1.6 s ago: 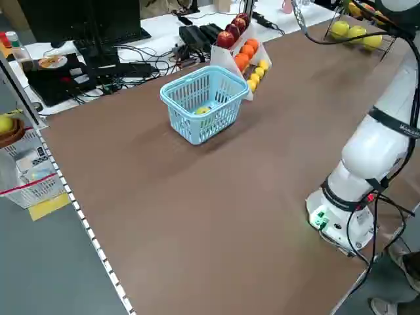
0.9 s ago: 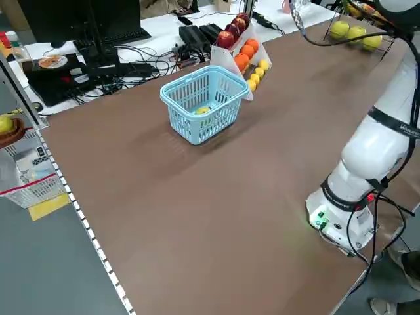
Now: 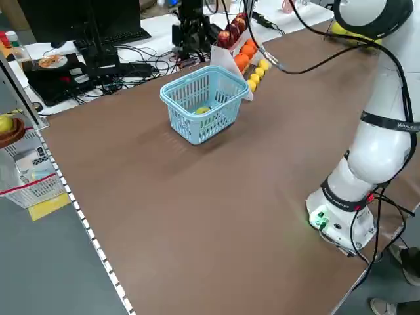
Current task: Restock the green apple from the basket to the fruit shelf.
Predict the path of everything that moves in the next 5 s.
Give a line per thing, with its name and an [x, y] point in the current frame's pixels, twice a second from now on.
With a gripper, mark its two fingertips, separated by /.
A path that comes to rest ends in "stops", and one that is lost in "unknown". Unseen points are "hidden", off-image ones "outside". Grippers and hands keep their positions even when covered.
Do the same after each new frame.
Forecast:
green apple: [203, 115] [203, 115] [203, 115] [203, 115] [203, 115] [203, 115] [203, 115] [203, 115] [203, 115] [210, 94] [217, 72]
black two-finger gripper: [184, 60]/[203, 53] [186, 75]/[204, 66] [187, 89]/[205, 79] [192, 100]/[208, 90] [197, 109]/[212, 99] [199, 114]/[214, 105] [198, 117]/[214, 107] [198, 119]/[213, 109] [198, 120]/[211, 111] [204, 98]/[219, 89] [211, 75]/[226, 67]

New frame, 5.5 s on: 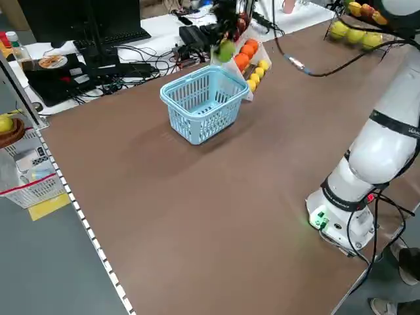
green apple: [224, 51] [263, 26] [301, 1] hidden hidden hidden [341, 10] [342, 12] [342, 11] [341, 9] [343, 7]
black two-finger gripper: [217, 53]/[233, 45] [256, 28]/[271, 22] [295, 3]/[309, 0] [324, 8]/[339, 3] [327, 9]/[343, 4] [331, 10]/[346, 5] [333, 12]/[349, 7] [333, 14]/[351, 9] [325, 15]/[345, 9] [313, 17]/[337, 9] [288, 20]/[312, 13]

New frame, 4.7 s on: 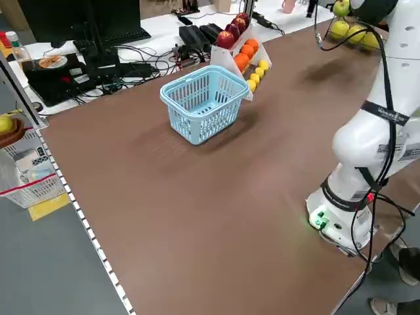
green apple: [341, 8] [345, 7] [348, 5] stops
black two-finger gripper: [309, 17]/[333, 9] [274, 22]/[298, 15] [239, 26]/[262, 21] [224, 26]/[245, 21] [221, 22]/[242, 16] [219, 20]/[240, 13] [219, 19]/[239, 13] stops

